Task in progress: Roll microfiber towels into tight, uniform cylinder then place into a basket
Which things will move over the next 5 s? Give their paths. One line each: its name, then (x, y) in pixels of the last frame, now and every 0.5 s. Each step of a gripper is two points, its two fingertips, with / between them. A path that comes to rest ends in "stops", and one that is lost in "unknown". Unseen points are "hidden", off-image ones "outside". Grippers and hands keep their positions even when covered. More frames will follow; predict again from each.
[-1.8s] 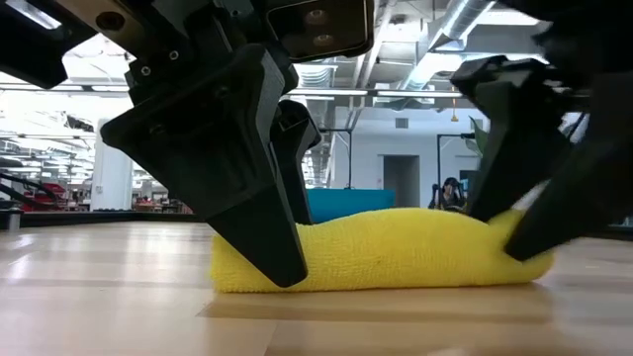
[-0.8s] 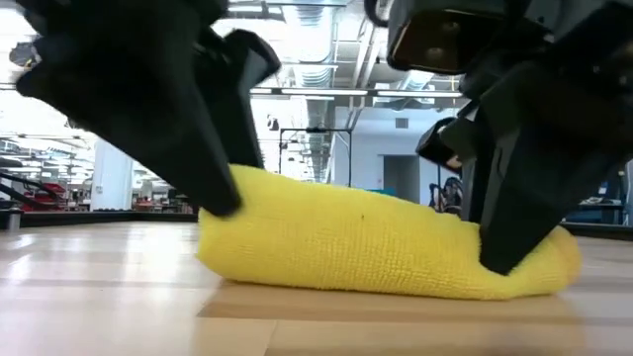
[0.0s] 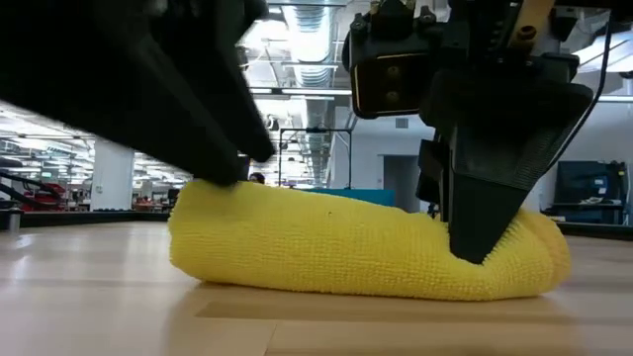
yellow microfiber towel: (366, 243) (376, 255) (382, 248) (386, 244) (380, 249) (368, 254) (364, 247) (364, 247) (366, 252) (367, 254) (372, 249)
left gripper: (229, 180)/(265, 157) (250, 264)/(273, 242) (261, 261)/(277, 244) (267, 259)/(280, 244) (269, 260)/(281, 245) (271, 260)/(282, 245) (268, 198)/(285, 182) (269, 218)/(288, 197) (270, 250)/(285, 225) (273, 266)/(283, 243) (279, 260)/(285, 244)
right gripper: (468, 259)/(450, 240) (467, 258)/(450, 240) (512, 193)/(486, 203) (576, 119)/(511, 148) (518, 197)/(467, 196) (455, 257)/(438, 238) (446, 262)/(433, 242) (445, 262)/(433, 242) (441, 261)/(431, 242) (438, 260)/(429, 242) (489, 193)/(470, 192)

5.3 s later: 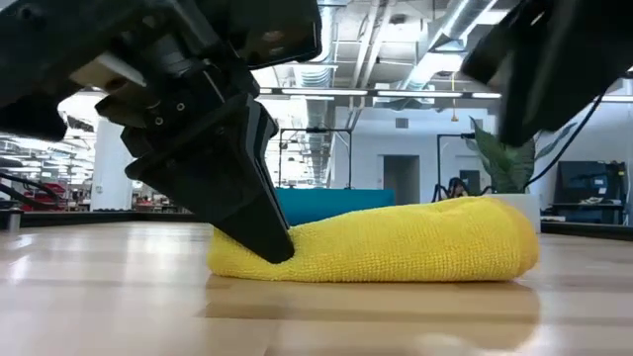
yellow microfiber towel: (377, 243) (372, 247) (368, 251) (339, 240) (320, 244) (313, 247) (307, 242) (307, 244) (313, 245) (317, 247) (318, 252)
left gripper: (283, 259)/(288, 244) (285, 258)/(289, 244) (287, 257)/(291, 243) (253, 224)/(263, 211) (219, 224)/(235, 208) (199, 232)/(230, 212) (144, 182)/(198, 164) (139, 198)/(198, 178) (179, 223)/(216, 202) (208, 234)/(236, 214) (232, 262)/(256, 243)
right gripper: (541, 129)/(511, 143) (512, 207)/(478, 191) (483, 285)/(445, 239) (425, 264)/(422, 237) (415, 267)/(412, 241) (412, 266)/(409, 241) (404, 263)/(402, 240) (401, 261)/(400, 239) (399, 260)/(399, 239) stops

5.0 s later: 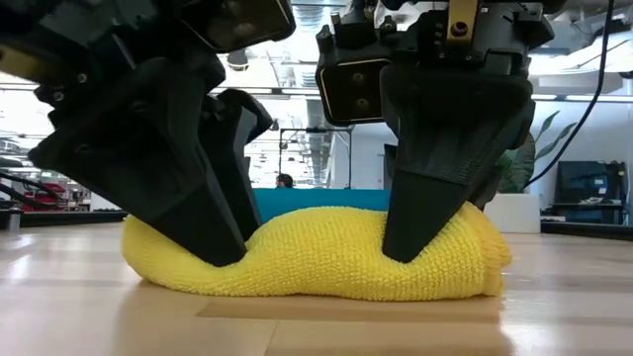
yellow microfiber towel: (318, 252) (326, 252) (331, 244) (331, 251) (329, 256) (324, 257) (314, 263) (310, 260) (320, 264) (347, 259) (365, 249)
left gripper: (232, 262)/(256, 243) (247, 261)/(265, 243) (260, 258)/(274, 242) (265, 258)/(277, 242) (269, 257)/(279, 242) (257, 260)/(271, 242) (193, 252)/(226, 228) (144, 234)/(190, 208) (183, 266)/(217, 241) (230, 258)/(246, 241) (274, 252)/(279, 239)
right gripper: (397, 258)/(397, 237) (420, 235)/(411, 218) (491, 142)/(453, 158) (461, 213)/(428, 201) (431, 270)/(405, 237) (400, 274)/(394, 243) (383, 270)/(385, 244) (380, 267)/(385, 243) (385, 267)/(386, 243) (427, 252)/(413, 231) (500, 236)/(474, 219)

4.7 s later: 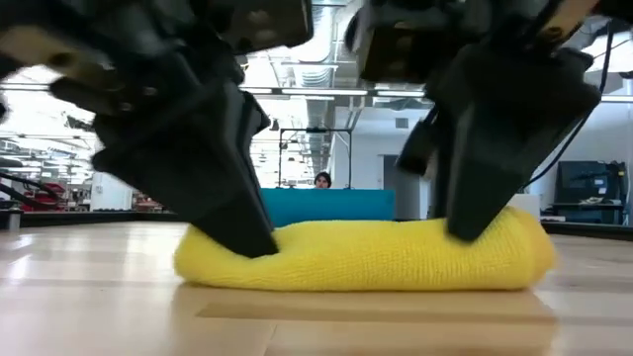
yellow microfiber towel: (364, 254) (366, 245) (364, 243) (364, 243) (361, 239) (357, 235) (341, 207) (312, 154) (314, 153) (317, 153) (325, 166)
left gripper: (264, 254)/(272, 239) (280, 251)/(284, 239) (284, 249)/(287, 238) (284, 249)/(287, 238) (279, 238)/(283, 227) (274, 226)/(280, 215) (269, 193)/(276, 184) (269, 142)/(276, 136) (282, 145)/(287, 140) (295, 147)/(298, 143) (303, 158)/(307, 154)
right gripper: (460, 238)/(439, 221) (527, 234)/(497, 218) (459, 181)/(445, 179) (461, 208)/(422, 211) (450, 216)/(425, 212) (440, 224)/(428, 213) (411, 204)/(410, 191) (359, 147)/(364, 141) (351, 148)/(356, 143) (346, 152)/(350, 147) (349, 170)/(352, 165)

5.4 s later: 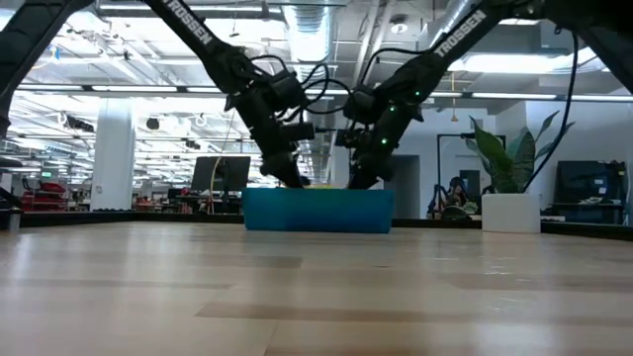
left gripper: (301, 192)/(308, 185) (291, 204)/(296, 199) (307, 179)/(309, 175) (286, 132)/(288, 129) (261, 125)/(264, 121) (231, 108)/(221, 108) (193, 78)/(155, 94) (165, 75)/(131, 108) (159, 68)/(127, 107) (158, 70)/(128, 109) (159, 74)/(130, 112)
right gripper: (347, 198)/(351, 194) (362, 206)/(366, 201) (362, 206)/(366, 201) (368, 210)/(372, 204) (379, 166)/(383, 161) (390, 132)/(394, 126) (405, 102)/(418, 99) (430, 54)/(470, 69) (458, 69)/(502, 91) (470, 92)/(499, 97) (479, 116)/(488, 99)

